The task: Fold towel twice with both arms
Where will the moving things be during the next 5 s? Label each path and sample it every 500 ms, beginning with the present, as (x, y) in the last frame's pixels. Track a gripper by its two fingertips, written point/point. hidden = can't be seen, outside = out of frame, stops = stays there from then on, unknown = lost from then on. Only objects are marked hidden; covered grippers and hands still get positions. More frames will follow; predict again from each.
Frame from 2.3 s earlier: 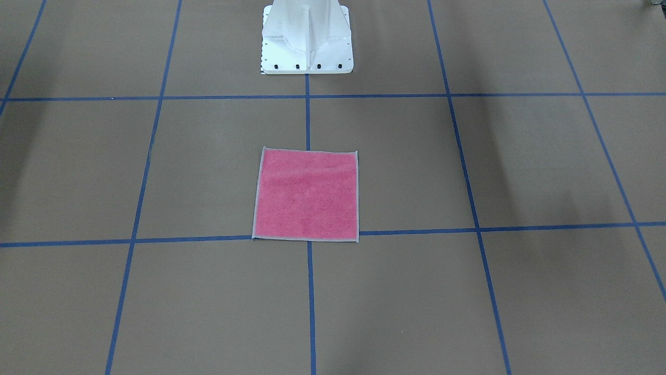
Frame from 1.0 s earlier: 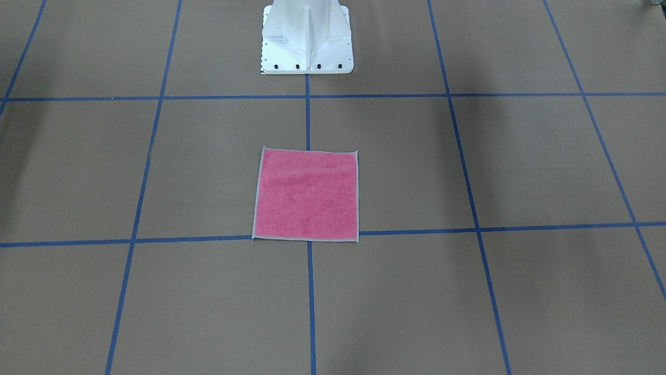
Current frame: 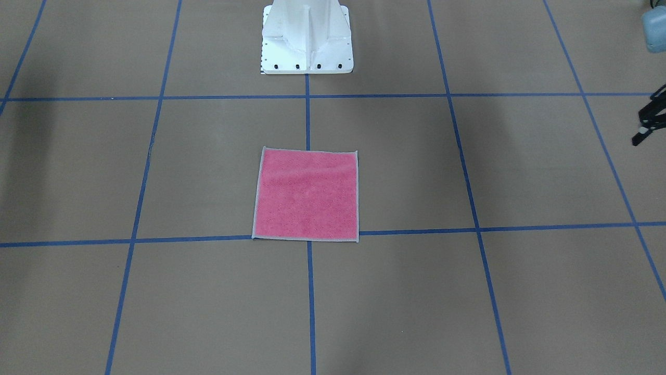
robot's left gripper: (664, 163)/(619, 143) (541, 157)/(506, 139) (460, 147)/(429, 139) (400, 139)/(372, 137) (374, 129)/(349, 130) (360, 126)/(337, 130) (358, 134)/(339, 138) (361, 141)/(344, 145) (359, 150)/(343, 154) (355, 154)/(342, 158) (353, 157)/(345, 159)
robot's right gripper: outside (18, 149)/outside (108, 149)/(80, 146) (172, 140)/(150, 135) (220, 130)/(206, 123) (241, 130)/(228, 122) (243, 130)/(230, 123) stops

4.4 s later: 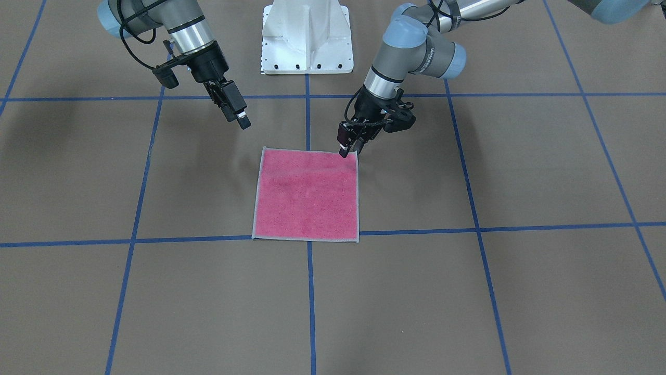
pink and grey towel: (307, 195) (307, 195) (307, 195) (307, 195) (307, 195) (307, 195) (307, 195) (307, 195) (305, 190) (301, 175) (299, 170)
robot's left gripper: (355, 153)/(341, 157) (354, 157)/(345, 159) (350, 158)/(350, 158) (351, 159)/(351, 159) (352, 159)/(352, 159) (352, 160)/(352, 160) (353, 160)/(353, 160) (353, 160)/(353, 160) (352, 159)/(352, 159) (341, 139)/(341, 139) (335, 120)/(335, 120)
robot's right gripper: (247, 127)/(233, 120) (247, 127)/(233, 120) (247, 127)/(233, 120) (247, 130)/(233, 123) (262, 145)/(248, 136) (272, 155)/(260, 145) (274, 157)/(262, 148) (271, 156)/(268, 153) (269, 153)/(269, 153) (265, 135)/(265, 135) (259, 120)/(259, 120)

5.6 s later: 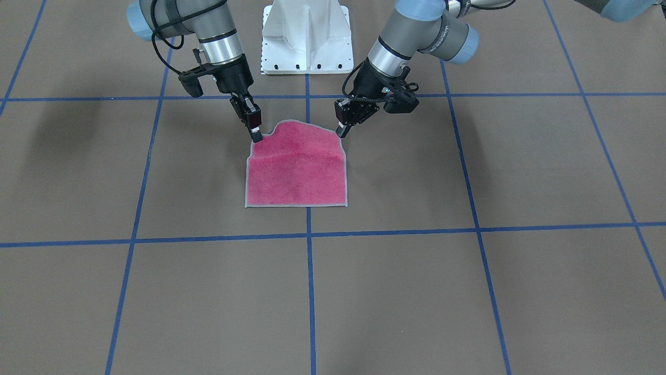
pink and grey towel: (297, 168) (297, 174) (297, 180) (297, 185) stops
robot's left gripper: (339, 144)/(339, 144) (345, 159)/(345, 159) (345, 171)/(345, 171) (344, 174)/(344, 174) (346, 178)/(346, 178) (349, 191)/(344, 193) (363, 188)/(337, 195) (360, 176)/(333, 180) (351, 165)/(324, 167) (347, 159)/(320, 162) (344, 159)/(318, 162)
robot's right gripper: (259, 148)/(259, 147) (255, 162)/(255, 162) (251, 172)/(250, 172) (254, 181)/(254, 181) (251, 188)/(251, 187) (260, 197)/(244, 186) (256, 202)/(232, 189) (209, 213)/(174, 206) (113, 223)/(67, 225) (36, 222)/outside (25, 219)/outside

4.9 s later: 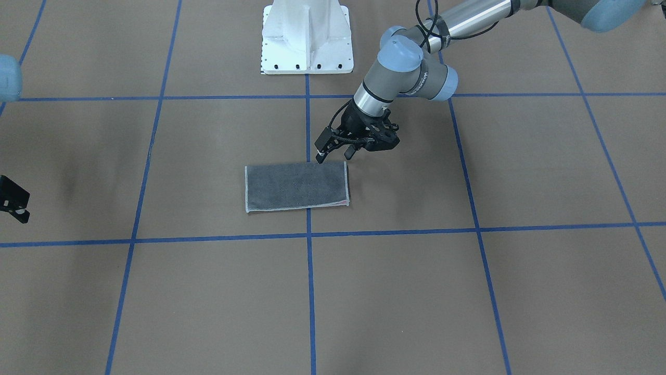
robot's left gripper: (345, 159)/(319, 162) (344, 161)/(318, 164) (344, 162)/(319, 166) (345, 163)/(321, 167) (341, 166)/(324, 168) (336, 168)/(331, 169) (340, 170)/(331, 171) (343, 169)/(334, 171) stops

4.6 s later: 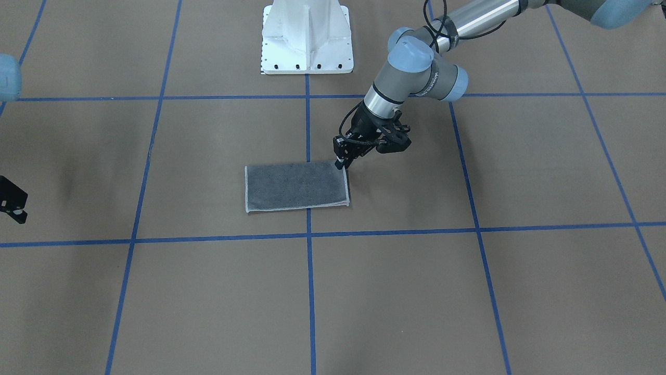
pink and grey towel: (297, 186) (297, 186) (312, 186) (336, 184) (345, 182) (334, 180) (322, 180) stops
robot's left gripper: (343, 167)/(336, 168) (344, 167)/(342, 167) (365, 168)/(364, 169) (391, 168)/(390, 168) (377, 160)/(376, 160) (335, 154)/(334, 154) (306, 159)/(305, 159) (298, 163)/(297, 163) (297, 168)/(293, 168) (313, 167)/(282, 167) (358, 157)/(320, 154)
robot's right gripper: (23, 220)/outside (22, 220)/outside outside outside outside outside outside outside outside outside outside

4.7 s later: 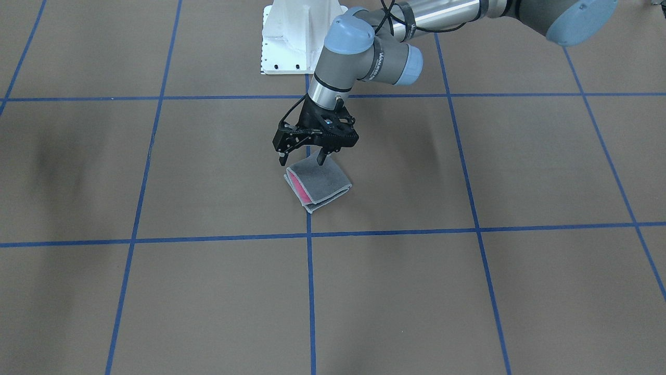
robot's left gripper: (318, 164)/(283, 164) (385, 157)/(346, 153) (509, 170)/(464, 161) (650, 170)/(600, 158) outside outside outside stops

